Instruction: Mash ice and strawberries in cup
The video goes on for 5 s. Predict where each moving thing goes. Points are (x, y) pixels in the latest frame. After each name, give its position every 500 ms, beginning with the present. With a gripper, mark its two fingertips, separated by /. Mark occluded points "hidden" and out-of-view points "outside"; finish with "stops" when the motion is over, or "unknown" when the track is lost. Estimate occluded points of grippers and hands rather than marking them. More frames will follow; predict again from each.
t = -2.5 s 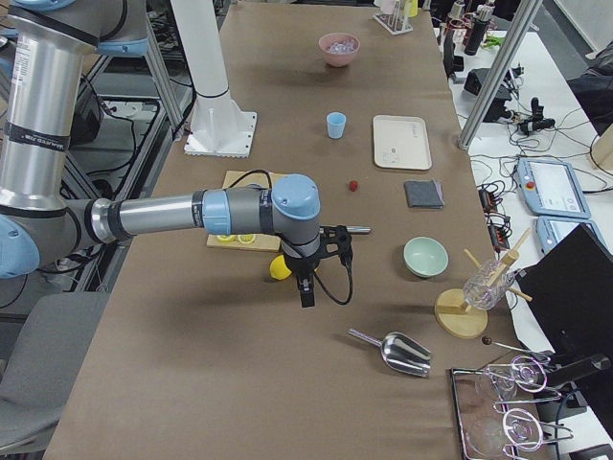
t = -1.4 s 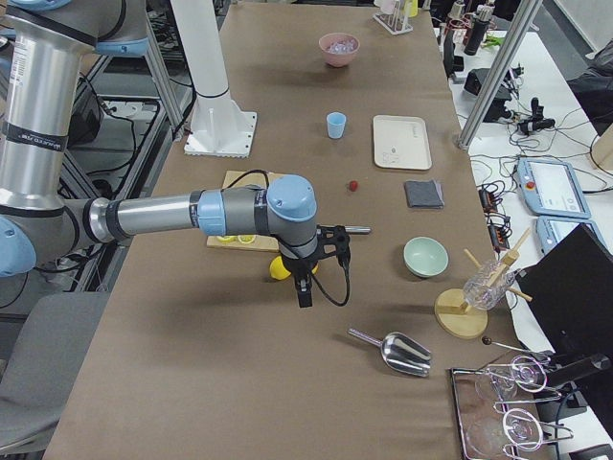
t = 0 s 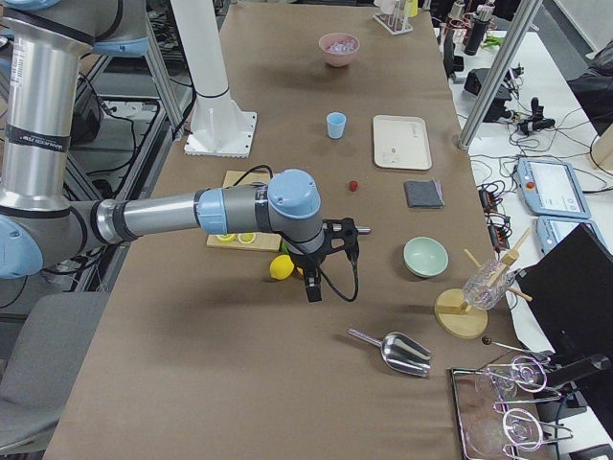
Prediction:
robot's left gripper: outside outside (349, 9)/(346, 14) (344, 32)/(342, 39) (338, 41)/(335, 48) (337, 44)/(335, 51) (337, 46)/(335, 53) stops

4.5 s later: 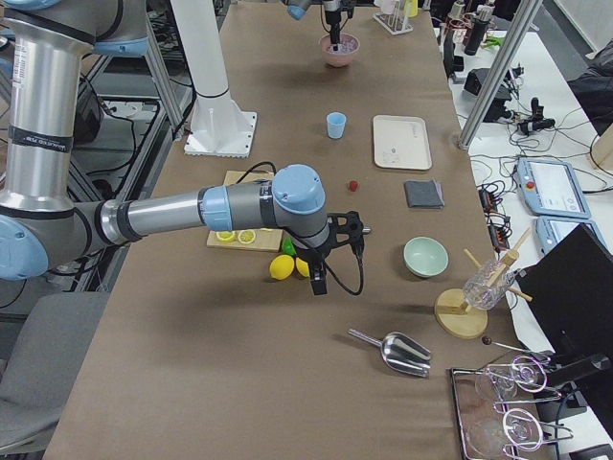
clear ice cube: (335, 48) (336, 47) (336, 47) (336, 46) (342, 44) (349, 42) (353, 45) (355, 55) (357, 65) (345, 93) (341, 103)
robot's left gripper: (337, 48)/(335, 55) (337, 49)/(335, 55) (337, 52)/(336, 54) (337, 51)/(336, 52) (338, 49)/(337, 50) (347, 44)/(346, 45) (357, 47)/(357, 47) (361, 55)/(362, 55) (352, 82)/(353, 82) (342, 105)/(343, 105) (342, 111)/(343, 112)

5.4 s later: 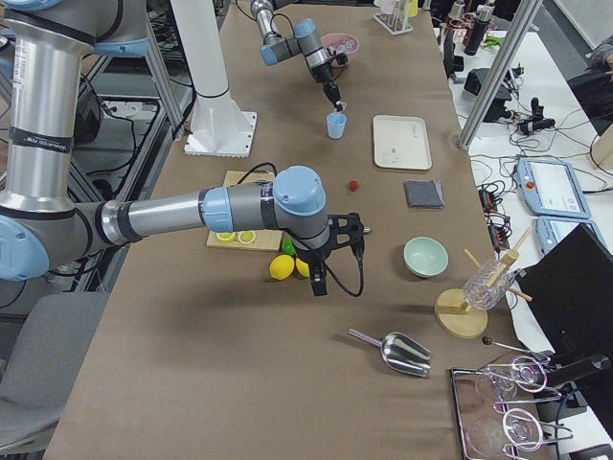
robot's left gripper: (339, 113)/(341, 114) (337, 111)/(342, 112) (334, 107)/(339, 108) (333, 80)/(333, 85) (342, 49)/(337, 57) (338, 40)/(332, 48) (335, 41)/(329, 49) (334, 47)/(330, 52) (334, 50)/(331, 54) stops

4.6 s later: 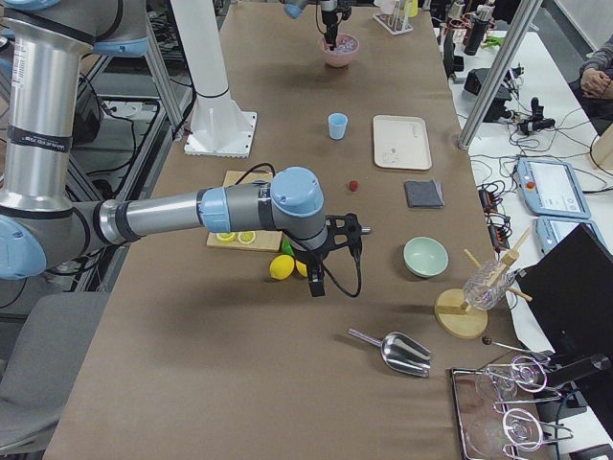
clear ice cube: (332, 50) (333, 49) (334, 48) (339, 50) (344, 52) (347, 60) (343, 86) (337, 105) hidden hidden hidden
robot's left gripper: (334, 51)/(331, 55) (333, 52)/(332, 54) (334, 51)/(333, 52) (340, 47)/(339, 48) (348, 50)/(347, 51) (350, 63)/(350, 64) (344, 88)/(345, 88) (339, 106)/(340, 106) (339, 112)/(340, 113) (339, 110)/(341, 111) (334, 101)/(334, 105)
robot's right gripper: (316, 257)/(320, 291) (317, 256)/(321, 290) (317, 256)/(321, 290) (317, 256)/(321, 290) (317, 256)/(321, 290) (317, 256)/(321, 290) (317, 256)/(321, 290) (317, 255)/(322, 289) (317, 255)/(322, 289) (317, 255)/(322, 289) (320, 242)/(324, 276)

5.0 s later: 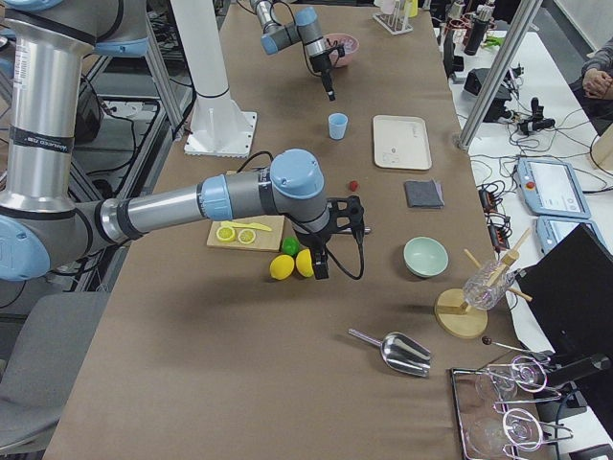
red strawberry: (353, 185) (353, 185) (353, 185) (353, 185) (353, 185) (353, 185) (353, 185) (353, 185) (353, 185) (353, 185) (352, 166)
robot's left gripper: (333, 100)/(334, 104) (335, 67)/(333, 75) (341, 26)/(336, 37) outside/(334, 10) outside outside outside stops
robot's right gripper: (320, 241)/(324, 274) (328, 203)/(328, 234) (343, 166)/(341, 193) (343, 148)/(339, 169) (345, 145)/(342, 165) (347, 156)/(345, 175) (351, 171)/(350, 189) (352, 178)/(351, 195) (353, 179)/(352, 194) (354, 181)/(353, 192) (355, 173)/(355, 180)

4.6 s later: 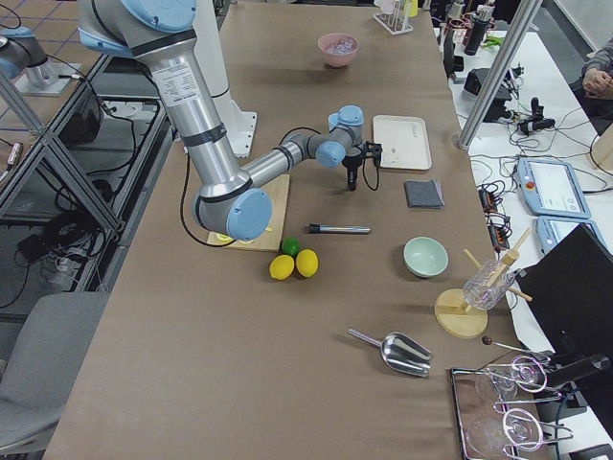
red strawberry: (353, 185) (351, 162) (349, 139) (347, 116) hidden hidden hidden hidden hidden hidden hidden
robot's right gripper: (353, 182)/(353, 191) (356, 167)/(356, 175) (354, 133)/(355, 141) (348, 111)/(349, 119) (344, 107)/(346, 114) (337, 104)/(340, 117) (336, 104)/(340, 123) (342, 115)/(343, 133) (354, 140)/(357, 156) (358, 186)/(364, 202) (360, 209)/(365, 227)

